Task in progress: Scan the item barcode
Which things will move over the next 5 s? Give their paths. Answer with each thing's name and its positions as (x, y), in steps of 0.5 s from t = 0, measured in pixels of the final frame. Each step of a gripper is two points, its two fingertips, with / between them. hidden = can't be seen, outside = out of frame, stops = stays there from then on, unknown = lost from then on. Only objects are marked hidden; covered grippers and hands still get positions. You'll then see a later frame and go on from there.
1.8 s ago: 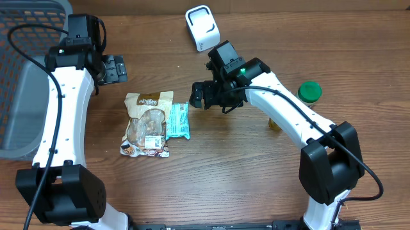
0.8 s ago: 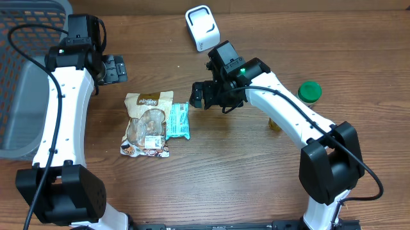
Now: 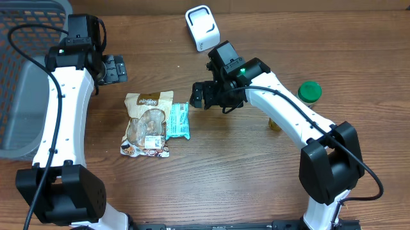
robot's right gripper: (193, 104)/(221, 103) (193, 103)/(221, 103) (196, 103)/(219, 104) (192, 108)/(214, 109) (193, 111)/(215, 113) (192, 112)/(214, 114) (188, 113)/(207, 115) (176, 128)/(188, 128) (178, 129)/(188, 128) stops

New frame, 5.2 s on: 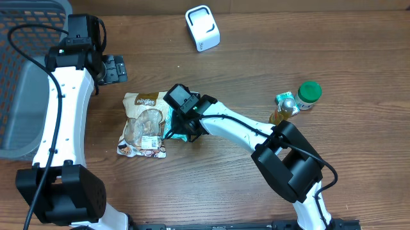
teal packet: (177, 121) (184, 119) (203, 112) (200, 115) (198, 115) (197, 114) (202, 115) (207, 115) (210, 113) (212, 110) (212, 107)
robot's right gripper: (182, 129)/(186, 129) (192, 126)/(196, 127) (203, 117)/(211, 118) (189, 125)/(199, 126) (188, 124)/(197, 125) (180, 95)/(180, 95) (185, 107)/(185, 107) (199, 127)/(201, 127) (199, 118)/(201, 118) (209, 110)/(219, 111) (217, 106)/(231, 109)

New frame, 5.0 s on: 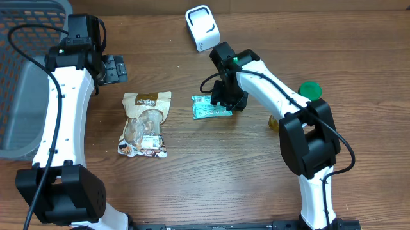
robot's right gripper: (217, 106)/(231, 109) (208, 102)/(222, 104) (212, 97)/(229, 99) (220, 99)/(237, 101) (217, 101)/(234, 102) (208, 109)/(226, 108) (199, 108)/(227, 107) (198, 105)/(225, 105) stops

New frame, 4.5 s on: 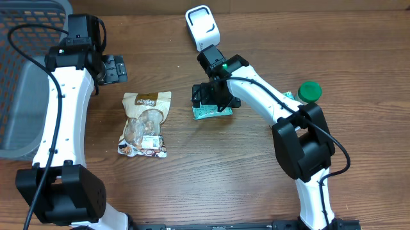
robot's left gripper: (83, 80)/(118, 73) (83, 80)/(118, 73) (83, 80)/(118, 73) (83, 80)/(118, 73) (83, 80)/(118, 73) (83, 80)/(118, 73) (126, 80)/(140, 75) (168, 96)/(168, 96) (178, 105)/(178, 105) (194, 98)/(194, 98) (198, 103)/(198, 103)
robot's right gripper: (198, 105)/(225, 105) (198, 105)/(225, 105) (198, 105)/(225, 104) (197, 105)/(225, 104) (196, 103)/(224, 102) (196, 103)/(224, 102) (197, 105)/(225, 104) (202, 109)/(230, 108) (211, 101)/(234, 102) (216, 101)/(235, 103) (210, 101)/(229, 103)

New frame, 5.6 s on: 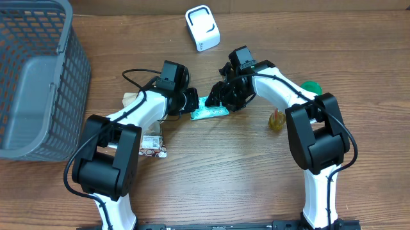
teal packet: (209, 107) (206, 106) (204, 106) (203, 107) (204, 104) (203, 82) (198, 56) hidden hidden (202, 11) (201, 17)
robot's left gripper: (196, 105)/(196, 105) (193, 104)/(194, 104) (186, 97)/(186, 97) (124, 79)/(151, 68) (120, 80)/(148, 68) stops
robot's right gripper: (207, 105)/(219, 107) (207, 103)/(213, 104) (209, 106)/(209, 106) (209, 106)/(210, 106) (210, 105)/(210, 105) (213, 71)/(213, 71) (202, 42)/(202, 42) outside (206, 4)/(206, 4) (208, 13)/(208, 13) (207, 21)/(207, 21)

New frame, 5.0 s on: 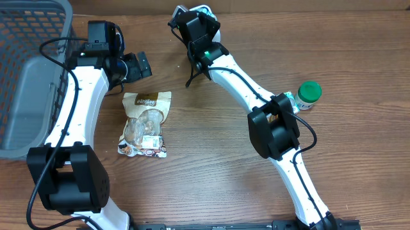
teal packet: (201, 17) (201, 18) (223, 45) (245, 72) (247, 89) (244, 107) (243, 108) (243, 108) (250, 108) (256, 108) (263, 109)
robot's left gripper: (120, 80)/(148, 68) (120, 80)/(148, 68) (120, 80)/(148, 68) (120, 80)/(148, 68) (120, 80)/(148, 68) (120, 80)/(148, 68) (120, 80)/(148, 68) (120, 80)/(148, 68) (120, 80)/(148, 68) (120, 80)/(148, 68) (122, 98)/(150, 87)
robot's right gripper: (207, 21)/(207, 21) (207, 21)/(207, 21) (237, 19)/(237, 19) (256, 71)/(256, 71) (251, 88)/(251, 88) (245, 101)/(256, 100) (238, 91)/(240, 91) (212, 103)/(212, 103) (241, 106)/(241, 106) (224, 102)/(231, 102) (213, 104)/(224, 105)

